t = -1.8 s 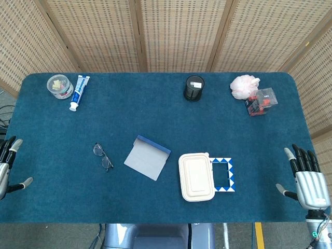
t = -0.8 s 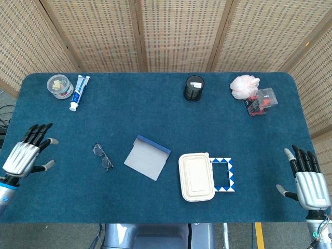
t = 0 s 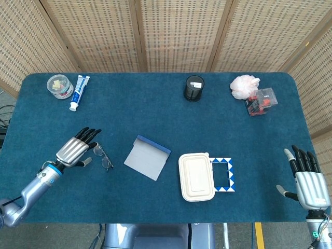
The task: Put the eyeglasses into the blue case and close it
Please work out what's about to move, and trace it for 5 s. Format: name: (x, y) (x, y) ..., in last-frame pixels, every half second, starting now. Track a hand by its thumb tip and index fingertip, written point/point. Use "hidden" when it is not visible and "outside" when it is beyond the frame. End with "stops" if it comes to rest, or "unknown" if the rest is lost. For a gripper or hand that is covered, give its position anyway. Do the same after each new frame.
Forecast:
thin-framed eyeglasses: (103, 157) (103, 157) (103, 157) (104, 157) (108, 157) (123, 157) (138, 158) (145, 158) (147, 157) stops
left robot hand: (91, 159)/(97, 147) (98, 157)/(103, 149) (101, 157)/(105, 149) (103, 156)/(105, 152) (106, 155)/(107, 152) (120, 156)/(121, 153) (135, 157)/(137, 153) (142, 157)/(144, 152) (145, 156)/(153, 141) (143, 160)/(158, 138) (142, 159)/(158, 137)

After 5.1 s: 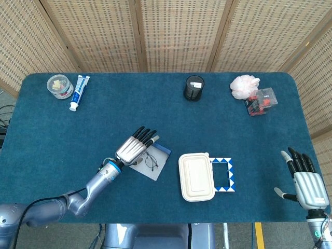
thin-framed eyeglasses: (148, 157) (148, 157) (151, 155) (154, 154) (154, 154) (154, 154) (154, 154) (154, 154) (154, 152) (156, 151) (153, 154)
left robot hand: (142, 159)/(158, 136) (146, 156)/(161, 134) (150, 154)/(165, 132) (148, 154)/(163, 132) (133, 164)/(146, 145) (131, 171)/(140, 158) (134, 172)/(143, 160) (135, 171)/(144, 160) (136, 169)/(144, 160) (136, 164)/(143, 158) (140, 158)/(144, 154)

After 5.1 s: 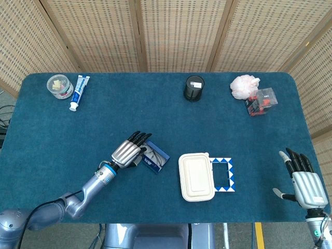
thin-framed eyeglasses: (153, 155) (142, 160) (115, 165) hidden hidden hidden hidden hidden hidden hidden hidden
blue glasses case: (151, 155) (143, 157) (116, 163) (116, 166) (119, 165) (119, 164) (119, 164) (119, 164) (120, 163) (122, 160) (122, 160)
left robot hand: (141, 157)/(144, 153) (131, 157)/(134, 154) (104, 162)/(107, 158) (108, 162)/(113, 159) (114, 161)/(122, 151) (113, 162)/(126, 138) (107, 170)/(125, 142) (109, 176)/(131, 150) (114, 172)/(136, 147) (118, 168)/(137, 143) (116, 168)/(134, 142)

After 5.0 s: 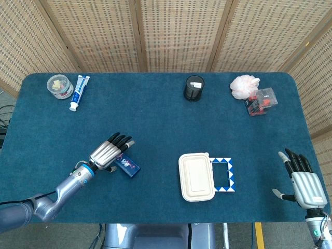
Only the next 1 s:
left robot hand: (116, 168)/(134, 142) (88, 155)/(96, 120) (27, 167)/(9, 130)

